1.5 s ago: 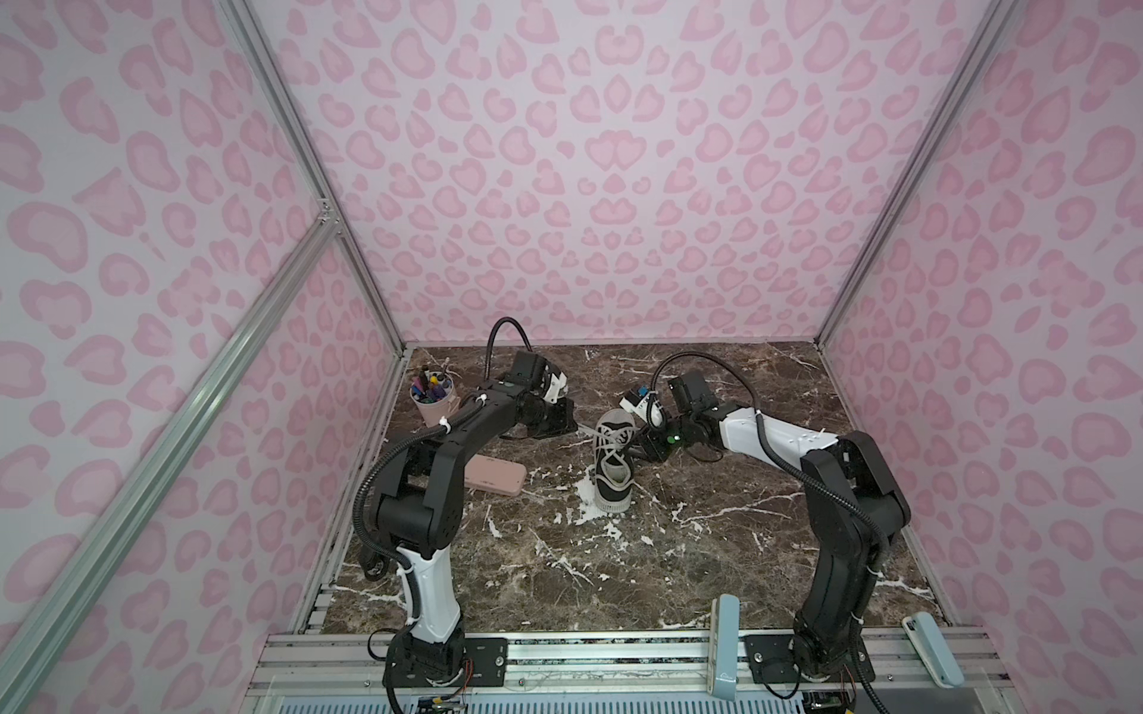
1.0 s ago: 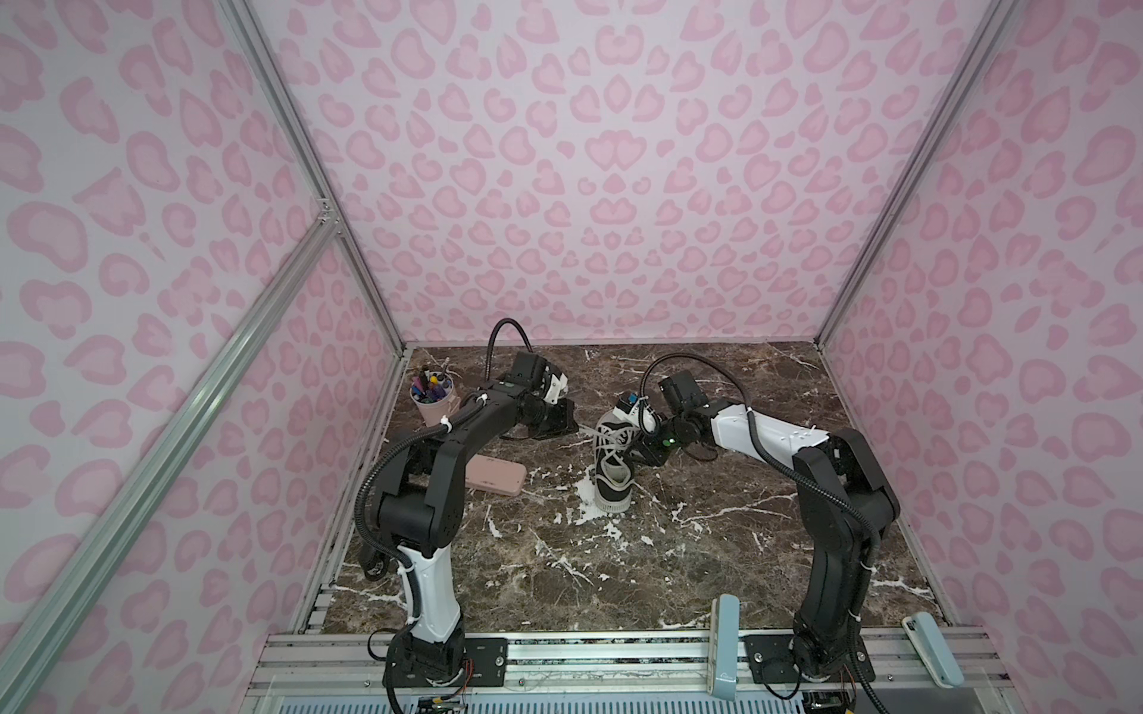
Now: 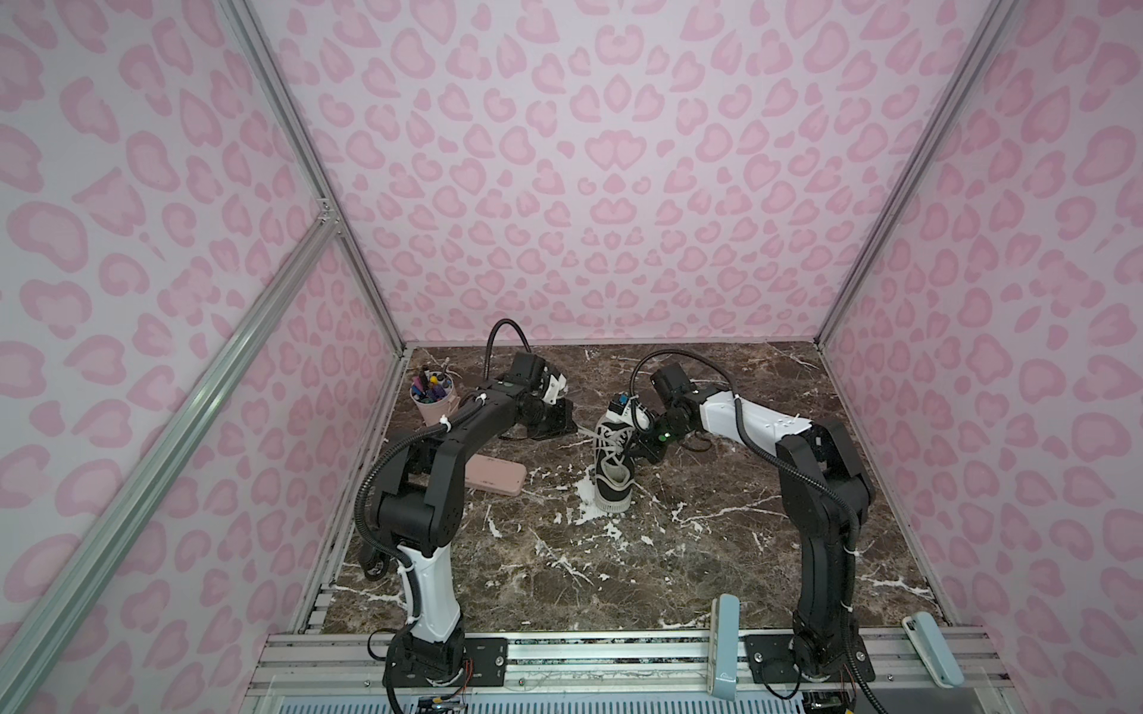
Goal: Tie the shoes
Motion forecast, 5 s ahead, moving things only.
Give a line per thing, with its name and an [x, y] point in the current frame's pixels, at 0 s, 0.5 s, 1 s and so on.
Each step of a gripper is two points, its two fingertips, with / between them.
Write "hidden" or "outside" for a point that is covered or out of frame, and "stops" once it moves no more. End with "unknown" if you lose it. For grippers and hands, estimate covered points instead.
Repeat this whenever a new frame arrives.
robot's left gripper: [576, 430]/[576, 430] [576, 429]/[576, 429] [575, 427]/[575, 427] [571, 428]/[571, 428] [565, 429]/[565, 429] [581, 432]/[598, 425] [584, 430]/[598, 421] [588, 433]/[599, 425] [594, 435]/[601, 429] [600, 432]/[600, 432] [590, 420]/[590, 420]

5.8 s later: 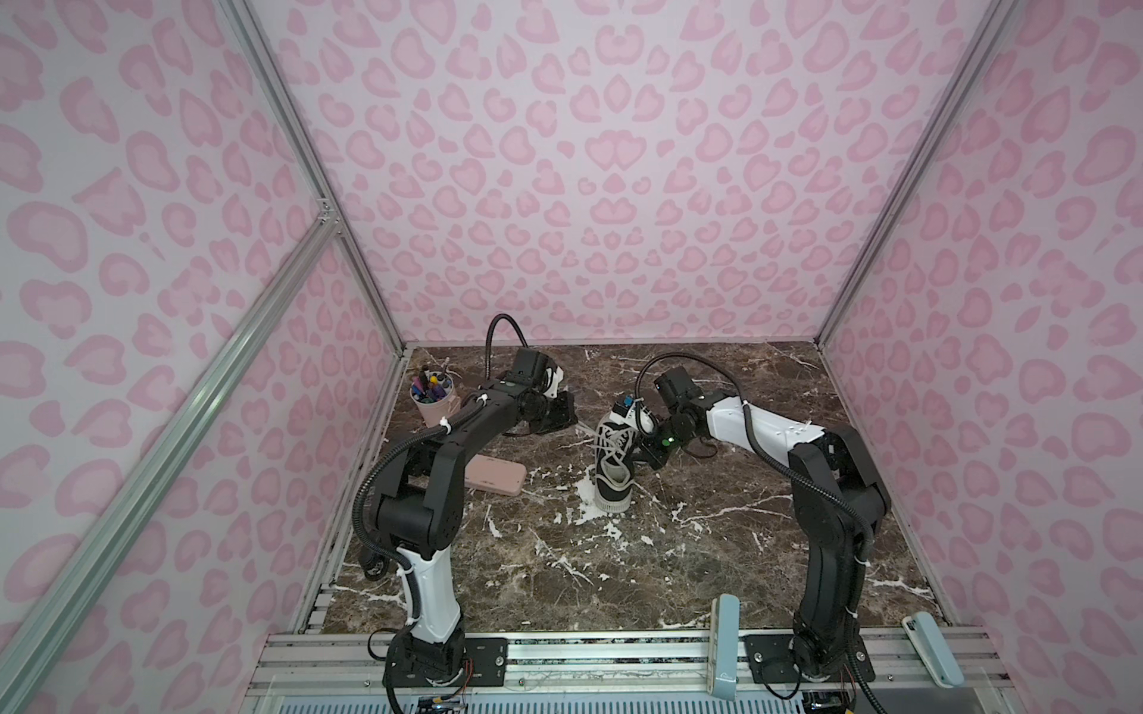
robot's right gripper: [628, 458]/[628, 458] [629, 459]/[629, 459] [631, 462]/[635, 456] [624, 424]/[633, 424] [617, 425]/[627, 430] [612, 420]/[619, 424] [607, 426]/[616, 428] [619, 425]/[619, 425] [630, 428]/[630, 428] [644, 430]/[644, 430] [652, 427]/[652, 427]

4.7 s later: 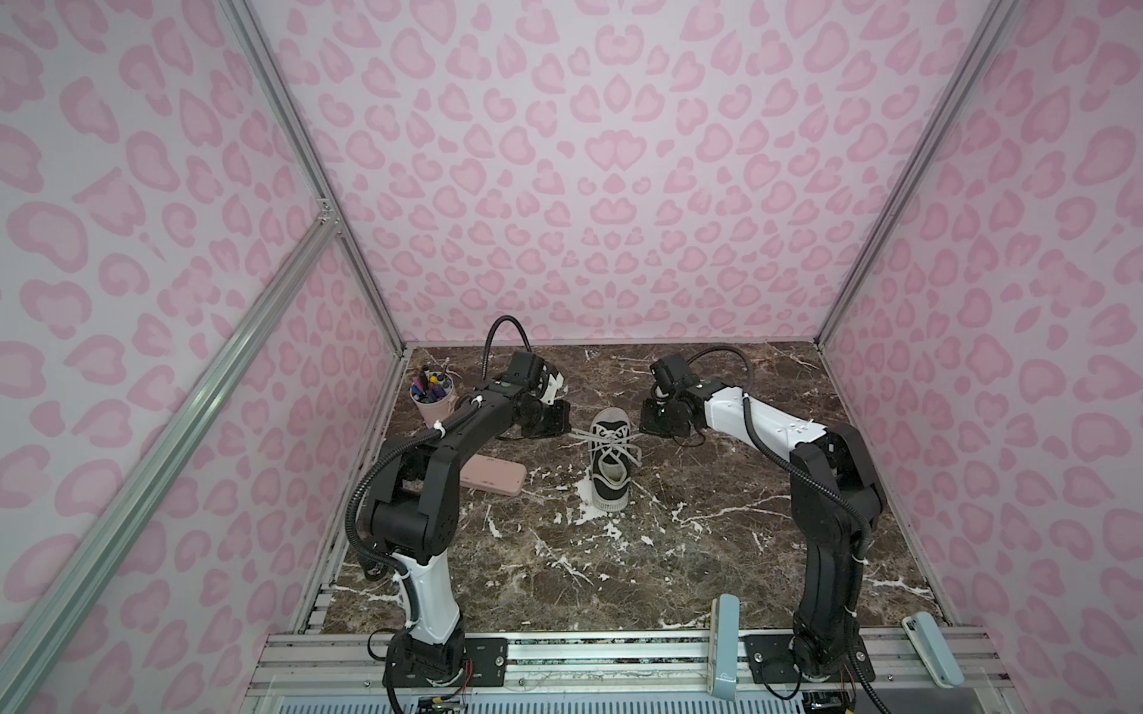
robot's left gripper: [570, 429]/[570, 429] [569, 431]/[569, 431] [574, 435]/[574, 435] [576, 433]/[576, 433] [575, 430]/[583, 430] [587, 430]/[599, 428] [590, 428]/[602, 426] [594, 428]/[607, 426] [600, 429]/[616, 425] stops

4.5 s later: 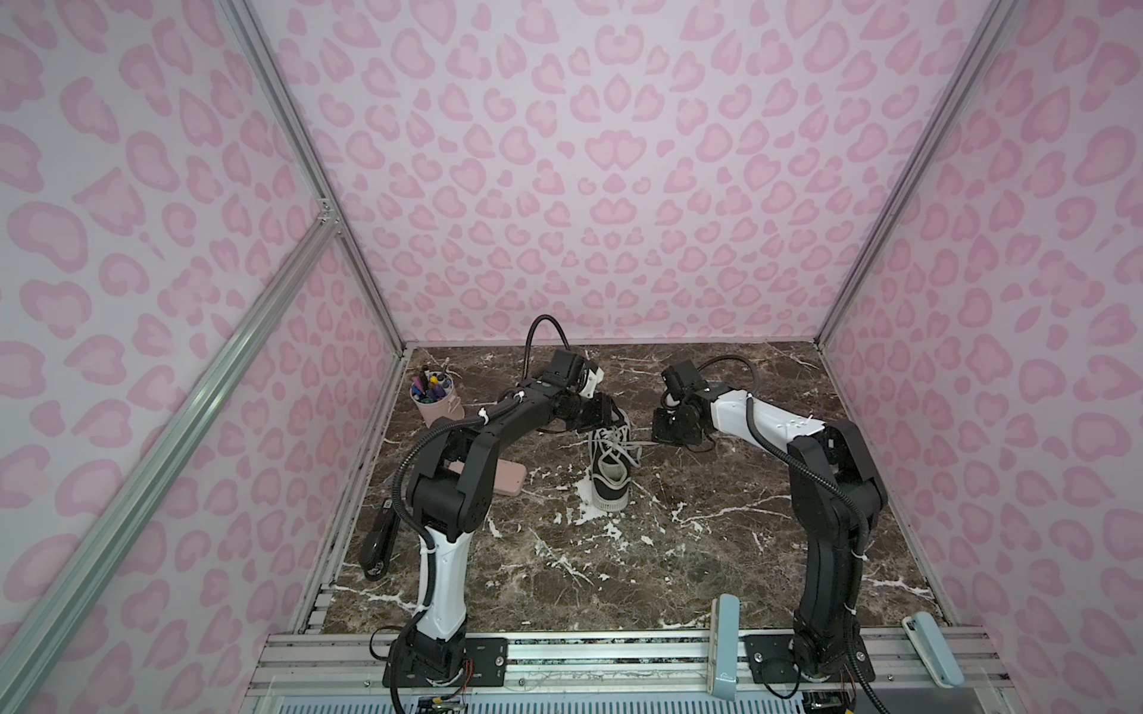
robot's left gripper: [608, 424]/[623, 420] [604, 428]/[620, 426] [606, 425]/[614, 424] [608, 432]/[617, 430] [614, 433]/[615, 433] [609, 429]/[609, 429] [603, 431]/[603, 431] [602, 432]/[602, 432] [602, 429]/[602, 429] [598, 432]/[606, 431] [596, 423]/[606, 421]

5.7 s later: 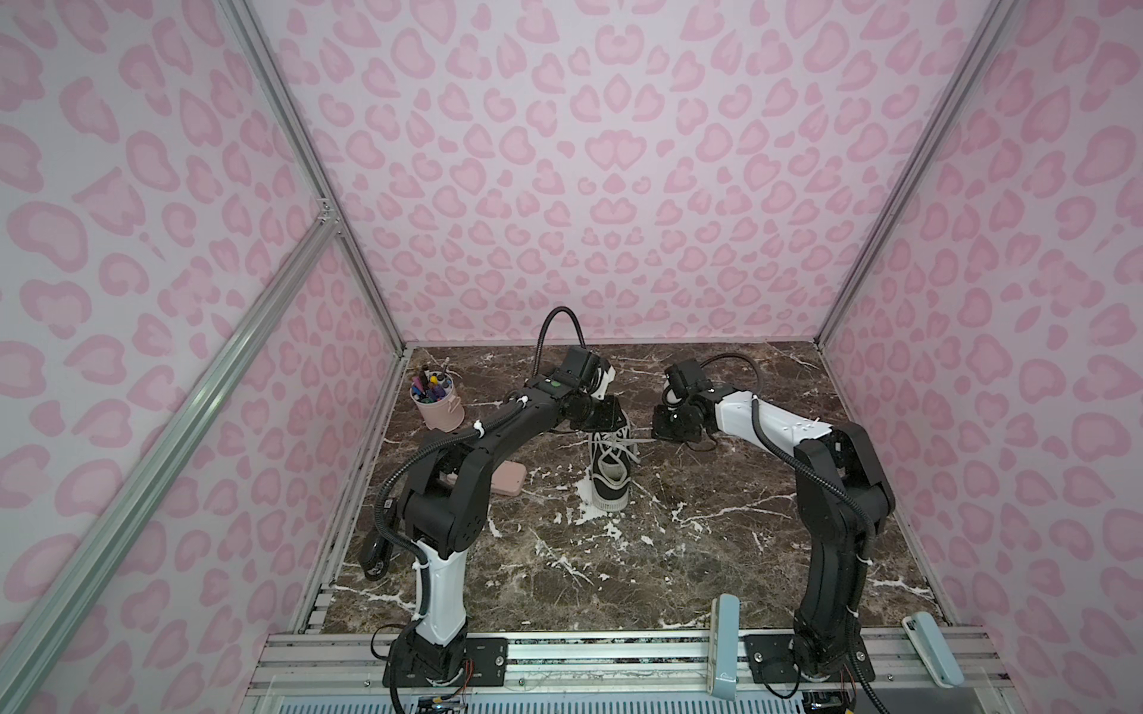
robot's right gripper: [657, 435]/[657, 435] [658, 435]/[658, 435] [659, 435]/[659, 435] [660, 433]/[660, 433] [656, 432]/[664, 433] [625, 445]/[632, 444] [623, 444]/[629, 443] [627, 446]/[634, 444] [620, 444]/[627, 443] stops

